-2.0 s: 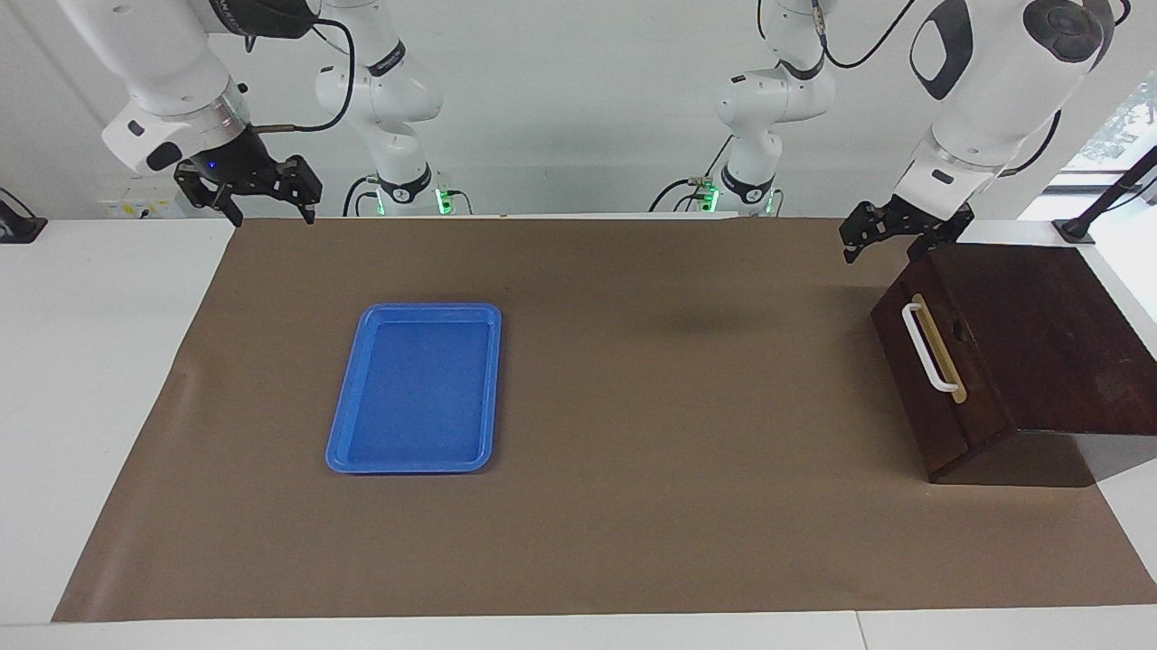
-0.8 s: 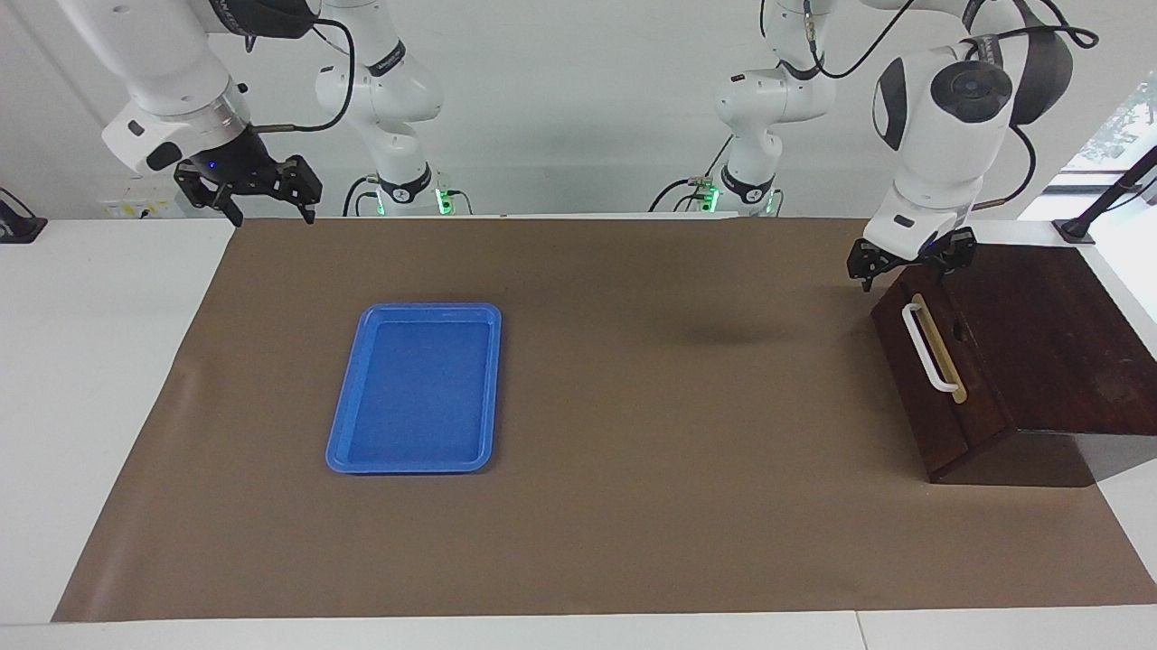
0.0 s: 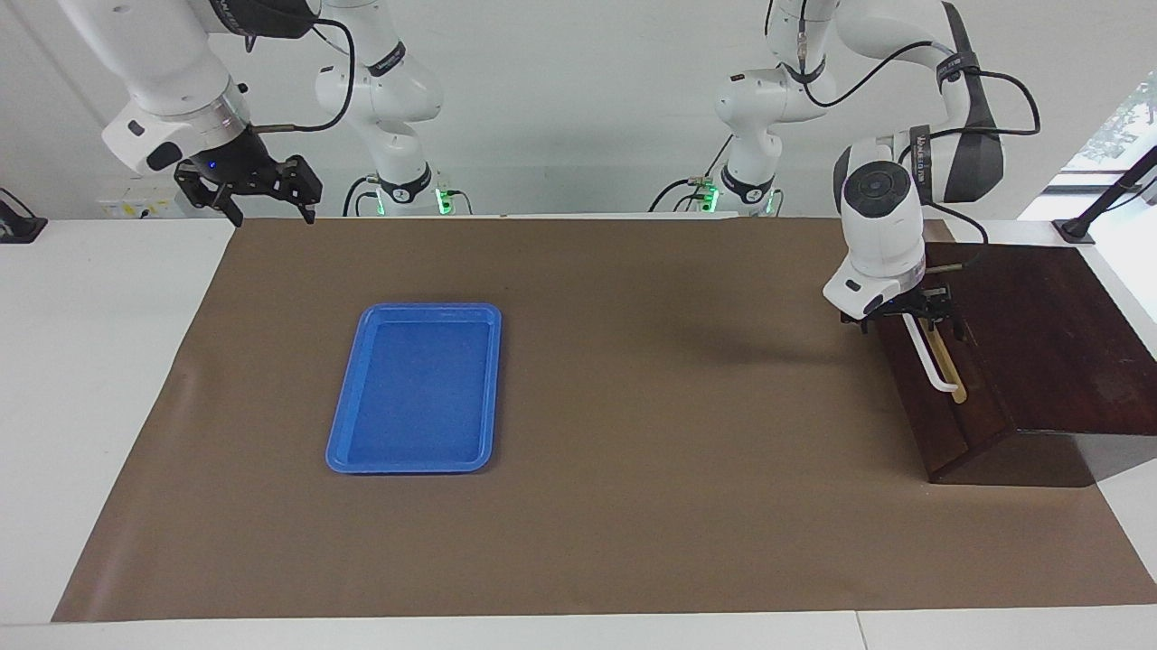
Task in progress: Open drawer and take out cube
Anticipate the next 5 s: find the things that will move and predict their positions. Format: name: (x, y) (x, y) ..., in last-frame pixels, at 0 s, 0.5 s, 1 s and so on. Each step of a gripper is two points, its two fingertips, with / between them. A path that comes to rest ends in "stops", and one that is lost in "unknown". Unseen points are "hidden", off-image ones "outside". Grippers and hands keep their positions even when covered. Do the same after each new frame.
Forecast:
wooden drawer with white handle: (998, 350) (998, 350) (998, 350) (997, 350) (988, 351) (965, 352) (939, 352) (923, 352) stops
yellow cube: hidden hidden hidden hidden hidden (946, 336) (919, 336) (904, 336) stops
robot's left gripper: (869, 329)/(930, 326) (875, 347)/(936, 342) (880, 360)/(938, 350) (875, 363)/(933, 354) (863, 365)/(921, 357) (840, 365)/(897, 360) (813, 364)/(869, 361) (798, 362)/(854, 361) (797, 362)/(852, 360) stops

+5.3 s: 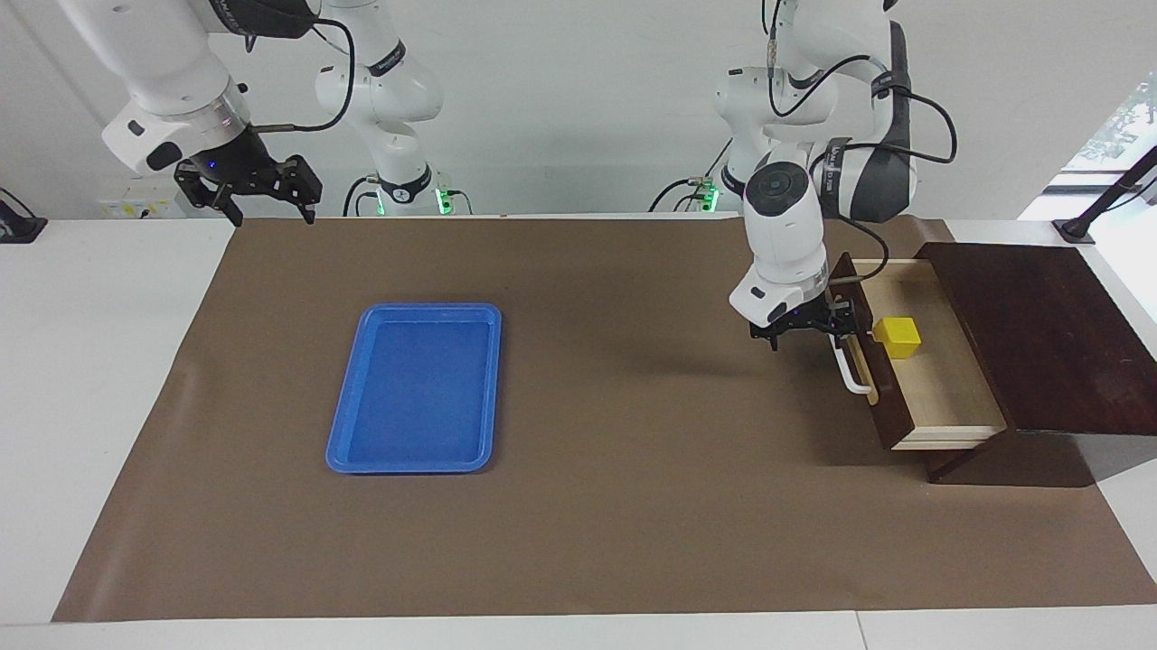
yellow cube: (897, 336) (897, 336) (897, 336) (897, 336) (897, 336) (897, 336) (897, 336) (897, 336) (901, 334) (913, 322) (830, 311)
robot's left gripper: (779, 348)/(837, 345) (799, 339)/(858, 324) (889, 337)/(920, 302) (940, 339)/(936, 293) (932, 343)/(917, 296) (927, 351)/(911, 306) (920, 356)/(904, 312) (916, 354)/(902, 316) (908, 350)/(899, 325) (940, 334)/(928, 307) (849, 333)/(839, 304)
robot's right gripper: (241, 221)/(308, 219) (241, 221)/(308, 219) (241, 221)/(308, 219) (241, 221)/(308, 219) (241, 221)/(308, 219) (241, 221)/(308, 219) (241, 221)/(308, 219) (240, 221)/(307, 219) (232, 222)/(299, 220) (244, 222)/(308, 222) (338, 221)/(387, 233)

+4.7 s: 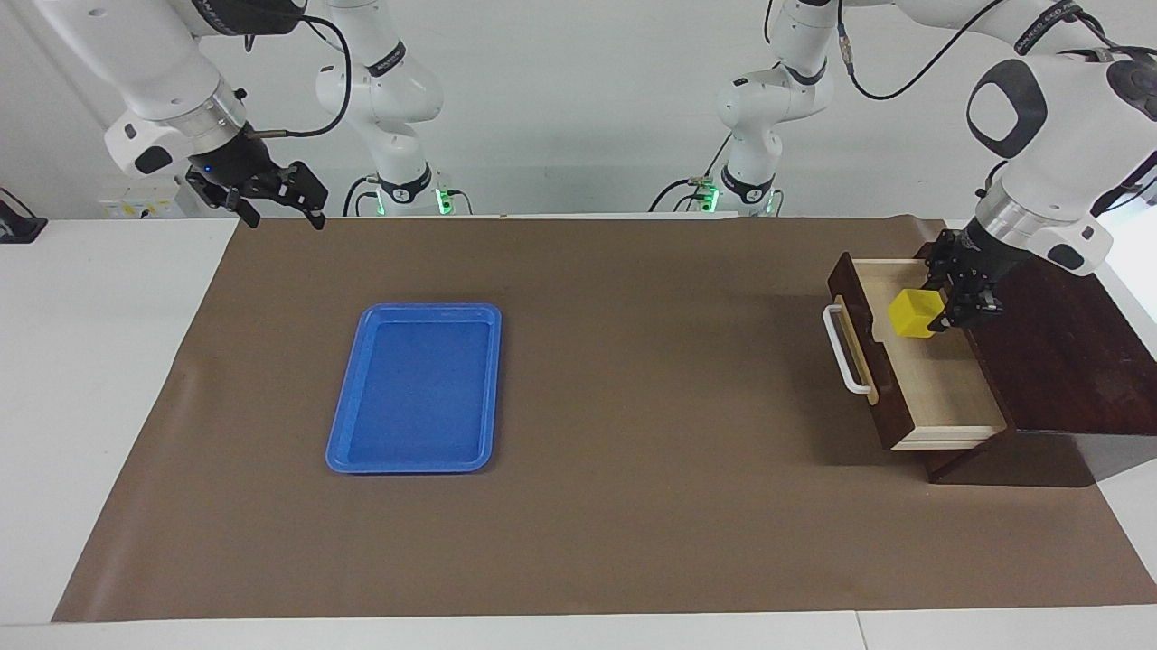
yellow cube: (917, 312) (788, 311) (728, 300) (711, 309) stops
robot's left gripper: (935, 327)/(923, 299) (809, 328)/(800, 298) (746, 314)/(736, 286) (729, 324)/(717, 295) stops
robot's right gripper: (259, 222)/(320, 224) (389, 222)/(431, 240) (529, 263)/(554, 298) (611, 281)/(628, 320) (649, 306)/(663, 349) (672, 298)/(686, 342) (684, 307)/(696, 354) (692, 301)/(707, 346) (695, 304)/(708, 345) (699, 316)/(707, 343) (699, 316)/(708, 343)

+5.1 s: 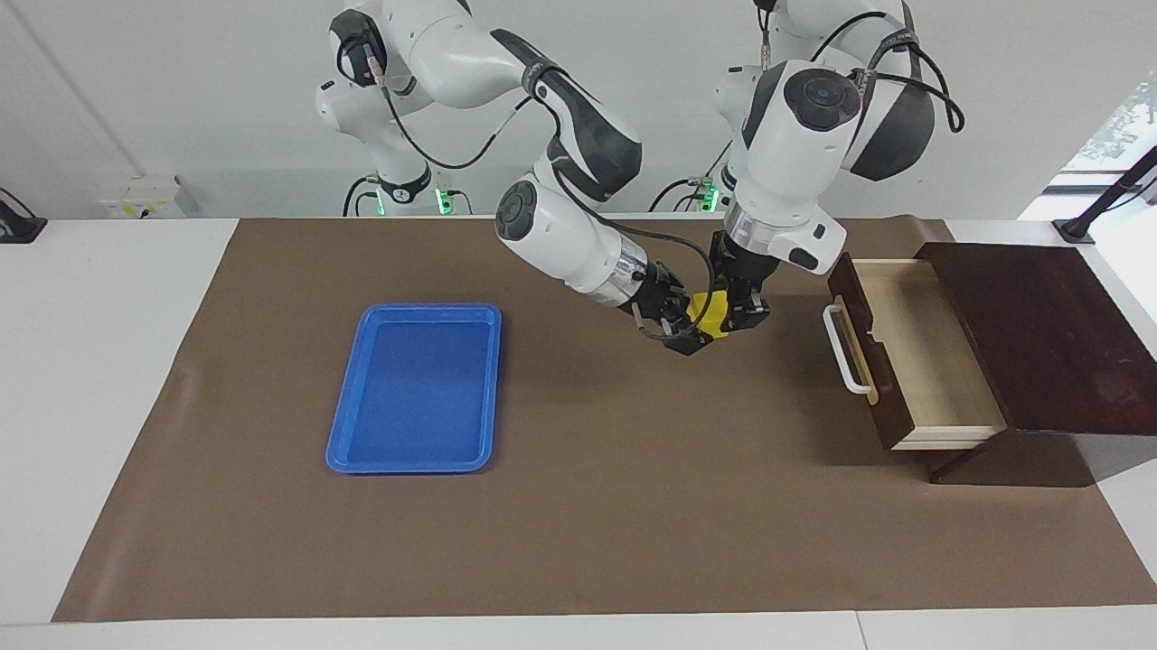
wooden drawer with white handle: (915, 352) (915, 352) (915, 352) (915, 352) (915, 352) (945, 350) (996, 350) stops
yellow cube: (709, 316) (695, 326) (680, 337) (595, 378) (475, 415) (456, 403) stops
robot's left gripper: (729, 329)/(717, 301) (732, 334)/(716, 296) (737, 340)/(717, 291) (772, 360)/(756, 312) (846, 360)/(831, 314) (901, 355)/(886, 310) (955, 349)/(938, 305) (957, 348)/(941, 303) (943, 334)/(935, 290) (878, 308)/(906, 272) (890, 302)/(936, 281)
robot's right gripper: (699, 316)/(708, 343) (702, 313)/(711, 339) (697, 317)/(706, 345) (595, 374)/(594, 407) (474, 412)/(469, 444) (457, 399)/(456, 428) (454, 400)/(453, 427) (454, 399)/(453, 426) (455, 398)/(453, 426) (456, 392)/(454, 432) (447, 383)/(444, 431)

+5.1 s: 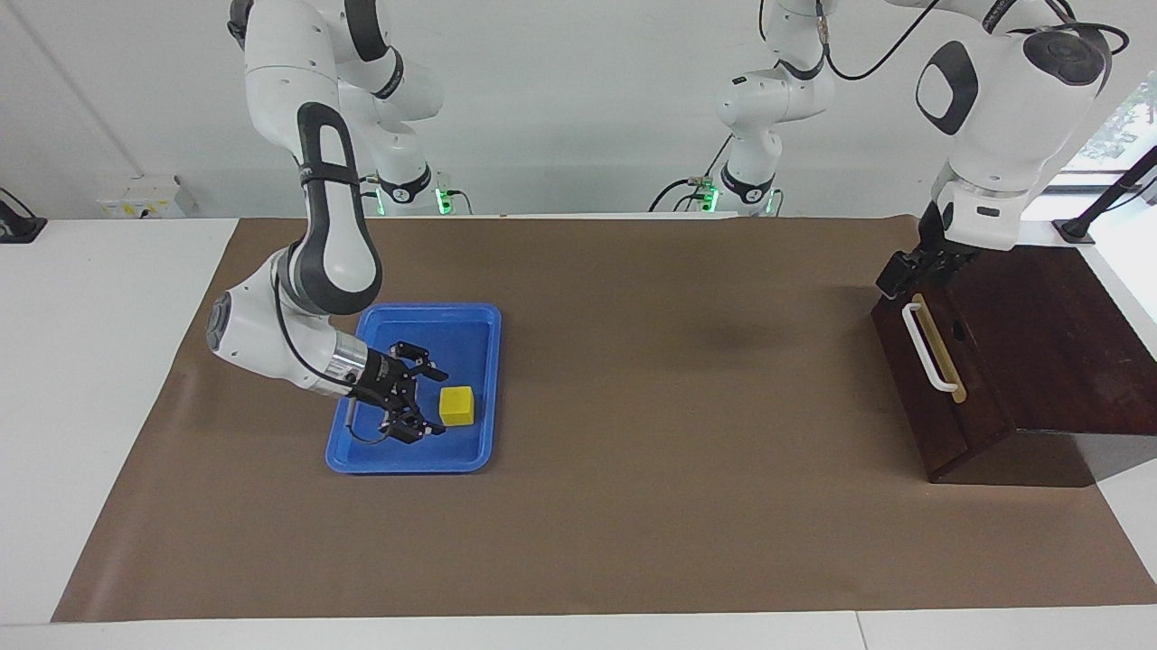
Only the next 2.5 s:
robot's left gripper: (890, 304)/(937, 284) (864, 292)/(917, 278) (854, 279)/(908, 270) (850, 275)/(907, 270) stops
robot's right gripper: (444, 381)/(442, 429) (382, 322)/(398, 365) (277, 262)/(337, 270) (238, 250)/(308, 244) (231, 257)/(296, 254) (231, 242)/(298, 240)

